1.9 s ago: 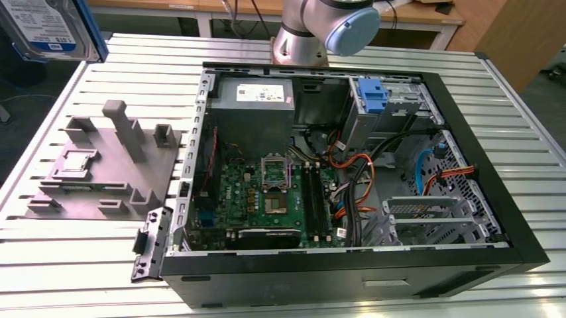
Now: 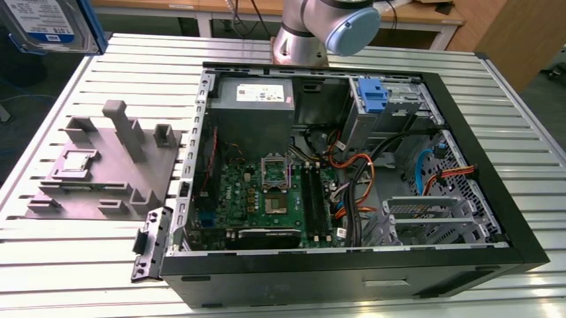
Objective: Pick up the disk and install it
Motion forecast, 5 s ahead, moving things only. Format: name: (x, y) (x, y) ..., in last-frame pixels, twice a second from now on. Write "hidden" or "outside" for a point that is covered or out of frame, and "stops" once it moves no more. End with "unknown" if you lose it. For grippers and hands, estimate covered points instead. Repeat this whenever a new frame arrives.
hard disk in blue caddy: (51, 19) (54, 19) (56, 19) (58, 19) (60, 19) (62, 19) (64, 19) (65, 19) stops

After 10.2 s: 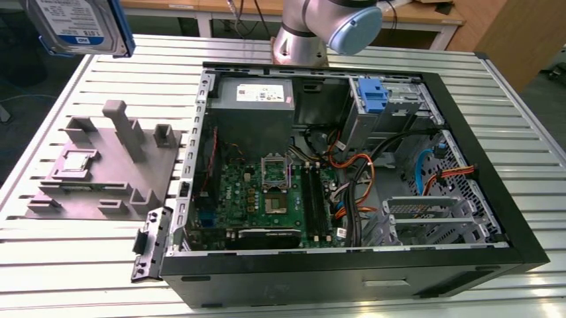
hard disk in blue caddy: (79, 20) (80, 20) (81, 20) (82, 20) (83, 20) (84, 20) (86, 20) (88, 20) (90, 20) stops

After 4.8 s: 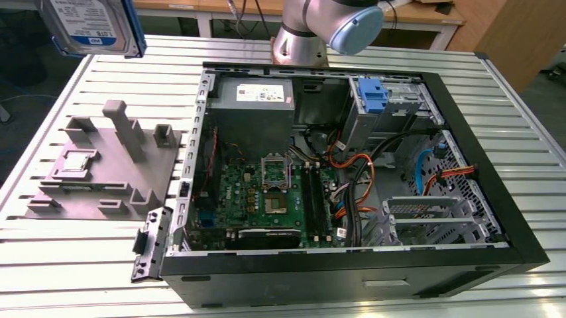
hard disk in blue caddy: (92, 20) (95, 21) (97, 21) (97, 21) (102, 21) (107, 21) stops

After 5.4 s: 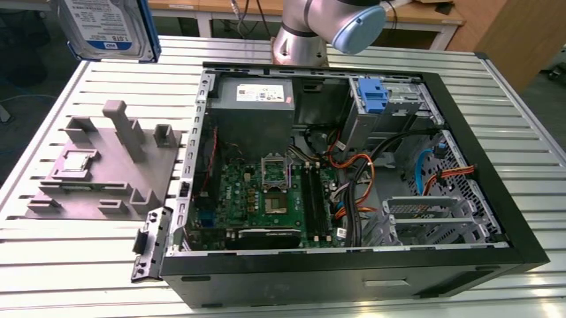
hard disk in blue caddy: (106, 24) (109, 25) (112, 26) (116, 26) (119, 27) (118, 29) (118, 30) (120, 33) (123, 35) (127, 36) (131, 38)

